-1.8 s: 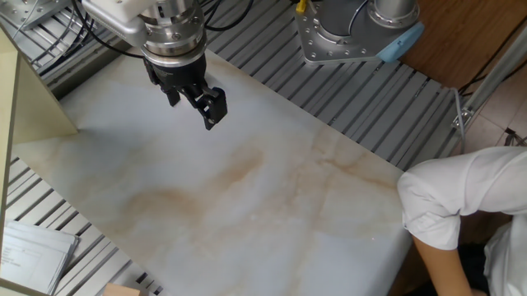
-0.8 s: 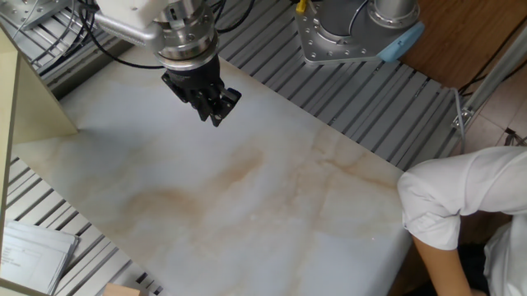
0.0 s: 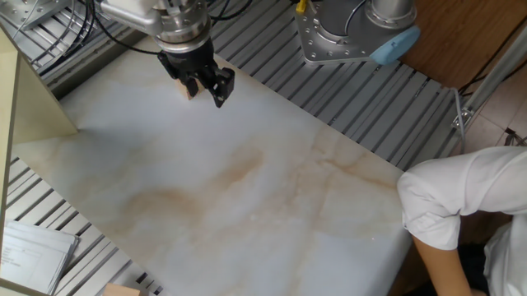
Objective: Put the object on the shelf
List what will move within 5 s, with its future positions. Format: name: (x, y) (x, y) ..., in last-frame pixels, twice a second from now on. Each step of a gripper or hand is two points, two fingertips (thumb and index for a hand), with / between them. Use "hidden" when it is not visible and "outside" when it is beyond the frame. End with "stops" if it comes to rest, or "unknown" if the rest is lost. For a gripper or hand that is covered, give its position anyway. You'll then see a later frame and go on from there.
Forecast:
black two-finger gripper: (193, 96)/(219, 107) (182, 91)/(209, 104) (172, 89)/(197, 104) (164, 98)/(188, 114) (161, 107)/(184, 122) (159, 110)/(183, 124) (165, 93)/(189, 106) (170, 76)/(194, 89) (165, 69)/(188, 84) (162, 67)/(185, 85) (167, 68)/(190, 87)

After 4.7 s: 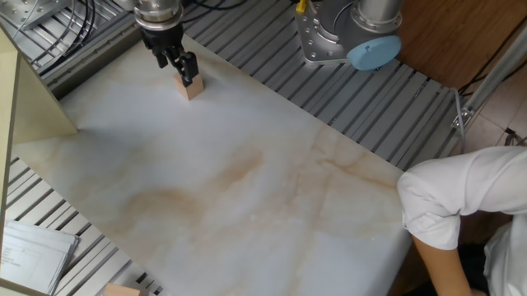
wooden cube: (189, 83) (189, 83) (189, 83) (189, 83) (186, 79) (195, 66) (195, 51) (192, 33) (179, 31) (169, 33) (158, 40)
black two-finger gripper: (162, 67)/(186, 86) (170, 69)/(192, 88) (175, 72)/(196, 90) (175, 73)/(195, 91) (173, 70)/(191, 89) (180, 58)/(201, 75) (179, 42)/(202, 59) (175, 23)/(200, 41) (162, 20)/(188, 39) (151, 21)/(178, 41) (140, 27)/(167, 48)

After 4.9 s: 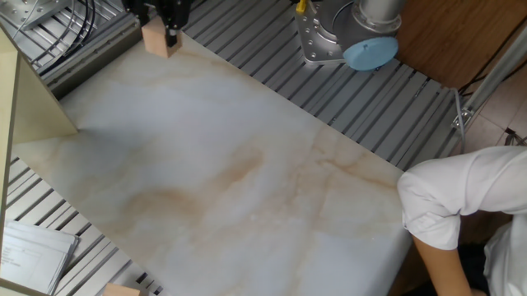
wooden cube: (162, 37) (142, 50) (121, 54) (95, 54) (74, 57) (51, 63) (35, 72) stops
black two-finger gripper: (144, 25)/(171, 45) (122, 38)/(151, 59) (100, 41)/(131, 64) (72, 40)/(105, 64) (49, 43)/(84, 67) (23, 49)/(62, 73) (5, 57)/(46, 83) stops

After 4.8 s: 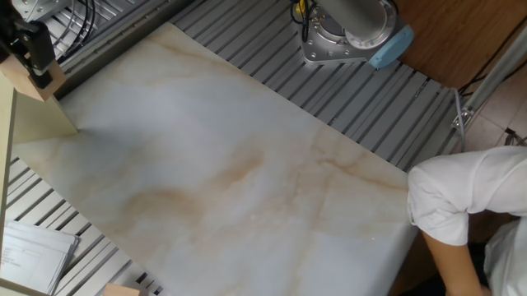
wooden cube: (32, 75) (39, 75) (45, 76) (51, 75) (59, 73) (65, 71) (70, 71) (67, 67) (59, 65) (53, 68) (49, 70)
black two-finger gripper: (2, 60)/(44, 86) (9, 61)/(49, 86) (15, 62)/(55, 86) (21, 62)/(61, 85) (30, 60)/(69, 83) (36, 59)/(75, 82) (43, 59)/(81, 82) (38, 55)/(78, 77) (30, 53)/(70, 75) (22, 55)/(63, 78) (19, 57)/(60, 80)
human hand: outside outside outside outside outside outside (436, 291)/(399, 294) (453, 293)/(430, 291) (460, 275)/(441, 261) (471, 276)/(430, 264) (470, 271)/(433, 255)

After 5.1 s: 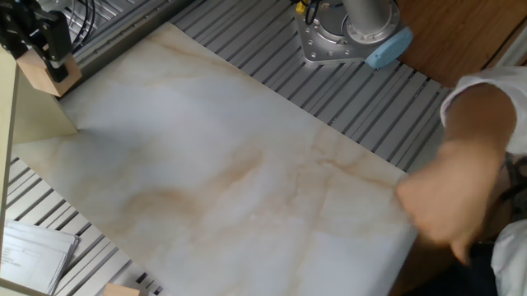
wooden cube: (49, 70) (43, 71) (38, 72) (35, 74) (32, 76) (42, 72) (53, 68) (68, 59) (74, 55) (71, 56) (66, 58)
black two-finger gripper: (19, 57)/(60, 81) (13, 57)/(55, 81) (8, 58)/(50, 83) (5, 60)/(47, 85) (2, 62)/(44, 87) (12, 58)/(54, 83) (22, 55)/(64, 78) (39, 47)/(80, 69) (47, 43)/(86, 64) (44, 43)/(84, 65) (37, 45)/(79, 68)
human hand: (465, 263)/(435, 242) outside outside outside outside outside outside (478, 257)/(445, 275) outside outside (443, 172)/(325, 143)

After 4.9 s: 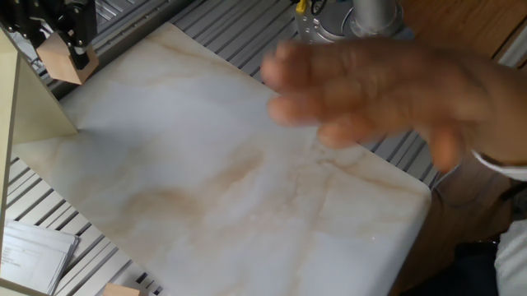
wooden cube: (68, 58) (60, 59) (53, 61) (47, 62) (37, 64) (34, 64) (32, 65) (20, 68) (24, 71) (22, 76) (8, 82)
black two-finger gripper: (39, 45)/(81, 67) (30, 46)/(75, 69) (22, 48)/(68, 71) (15, 49)/(63, 72) (6, 49)/(54, 73) (3, 49)/(52, 74) (4, 50)/(52, 75) (0, 51)/(41, 78) (0, 55)/(45, 82) (0, 60)/(42, 87) (0, 66)/(28, 94)
human hand: (445, 168)/(321, 137) (433, 190)/(341, 166) (420, 212)/(360, 195) (410, 230)/(375, 219) (442, 257)/(375, 260) (437, 267)/(375, 267) (402, 260)/(380, 243) (401, 263)/(380, 245) (379, 263)/(324, 271) (363, 198)/(298, 208) (357, 93)/(313, 74)

